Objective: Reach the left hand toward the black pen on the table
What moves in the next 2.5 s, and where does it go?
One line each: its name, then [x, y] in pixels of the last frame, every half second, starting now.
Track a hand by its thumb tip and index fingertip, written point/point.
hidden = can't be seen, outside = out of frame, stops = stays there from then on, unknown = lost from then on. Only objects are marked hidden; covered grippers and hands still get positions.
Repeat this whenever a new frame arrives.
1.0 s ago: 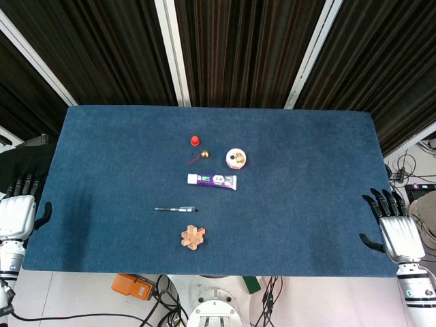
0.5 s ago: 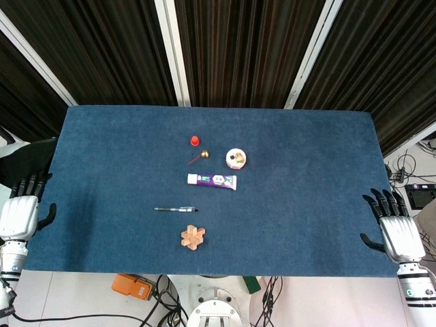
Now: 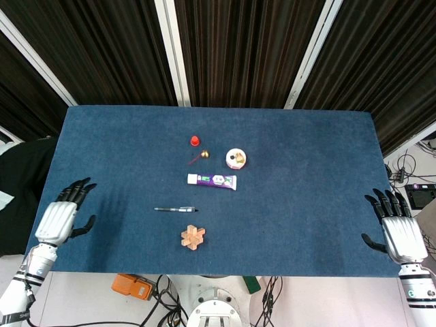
left robot hand: [93, 216]/[95, 185] [148, 222]/[156, 198] [165, 221]/[175, 200] [175, 218]/[182, 203] [177, 215]/[181, 207] [178, 214]/[180, 208]

